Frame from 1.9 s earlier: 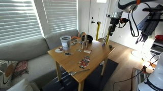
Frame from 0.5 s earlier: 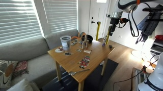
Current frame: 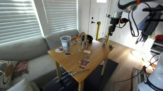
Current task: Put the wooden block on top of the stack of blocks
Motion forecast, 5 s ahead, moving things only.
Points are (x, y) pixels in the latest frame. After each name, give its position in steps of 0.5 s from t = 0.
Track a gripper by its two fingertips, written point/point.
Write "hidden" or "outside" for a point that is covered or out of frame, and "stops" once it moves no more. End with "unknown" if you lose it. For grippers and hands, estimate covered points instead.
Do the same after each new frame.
wooden block: (87, 52) (87, 52) (87, 52) (87, 52) (87, 52) (87, 52) (87, 52) (86, 51) (83, 44) (83, 32) (84, 26)
gripper: (110, 35)/(111, 36) (110, 35)/(111, 36) (103, 38)/(104, 40) (96, 46)/(95, 50) (95, 47)/(94, 51) (90, 48)/(88, 53) (89, 51)/(87, 54) (88, 52)/(87, 53) (85, 43)/(84, 45) (85, 27)/(84, 27) (85, 27)/(84, 27)

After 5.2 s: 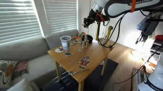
wooden block: (85, 26) (92, 26) (89, 31) (87, 32) (87, 31) (87, 32) (87, 32) (87, 33) stops
gripper: (87, 27)/(85, 27) (94, 27)/(92, 27) (91, 32)/(89, 32) (88, 32)/(86, 33) (88, 32)/(86, 32) (88, 32)/(86, 33) (88, 33)/(86, 34) (88, 33)/(86, 34) (88, 33)/(86, 34) (88, 34)/(86, 34) (89, 34)/(85, 34)

